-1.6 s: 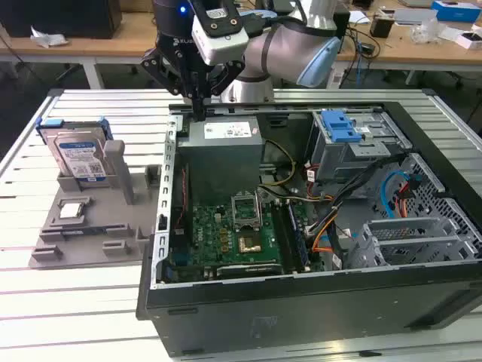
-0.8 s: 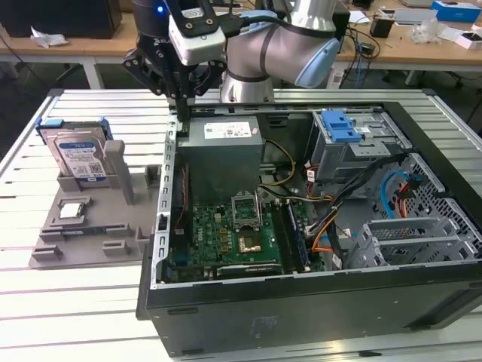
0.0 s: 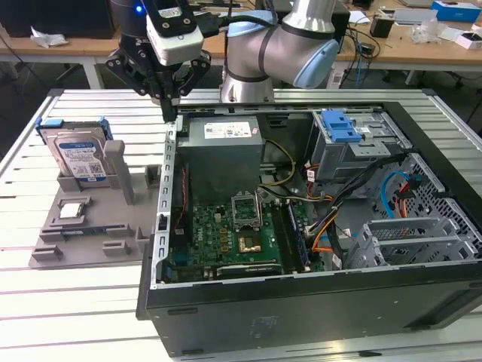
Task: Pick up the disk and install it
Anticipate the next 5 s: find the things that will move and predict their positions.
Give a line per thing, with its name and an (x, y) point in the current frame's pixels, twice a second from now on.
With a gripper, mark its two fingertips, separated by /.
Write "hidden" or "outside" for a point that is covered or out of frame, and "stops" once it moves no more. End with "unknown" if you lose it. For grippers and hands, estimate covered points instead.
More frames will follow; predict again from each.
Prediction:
gripper: (191, 127)/(190, 127) (181, 128)/(181, 128) (173, 128)/(173, 128) (165, 129)/(164, 129) (155, 130)/(155, 130) (147, 130)/(146, 130) (136, 131)/(136, 131) (129, 132)/(129, 132) (123, 132)/(122, 132) (117, 132)/(116, 132) (111, 133)/(110, 133)

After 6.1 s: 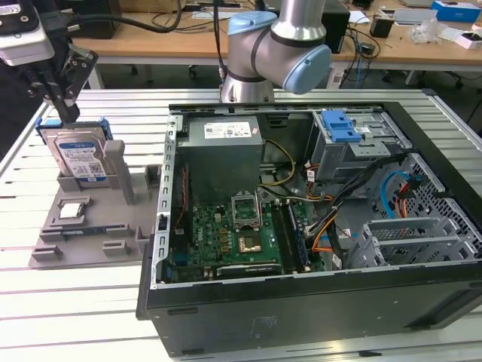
gripper: (95, 134)/(95, 134) (87, 135)/(86, 135) (79, 135)/(79, 135) (71, 136)/(71, 136) (66, 136)/(66, 136) (61, 137)/(61, 137) (55, 137)/(55, 137) (48, 138)/(48, 138) (46, 137)/(45, 137) (44, 135)/(44, 135) (41, 134)/(41, 134)

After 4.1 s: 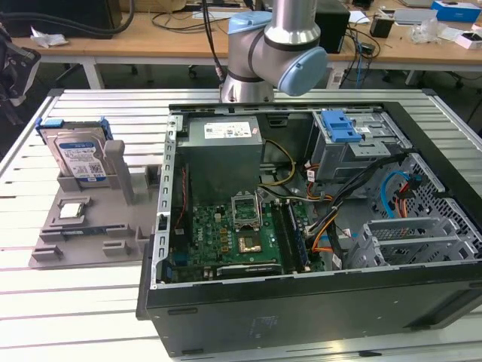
gripper: (46, 137)/(45, 137) (43, 135)/(43, 135) (41, 133)/(40, 133) (39, 132)/(38, 132) stops

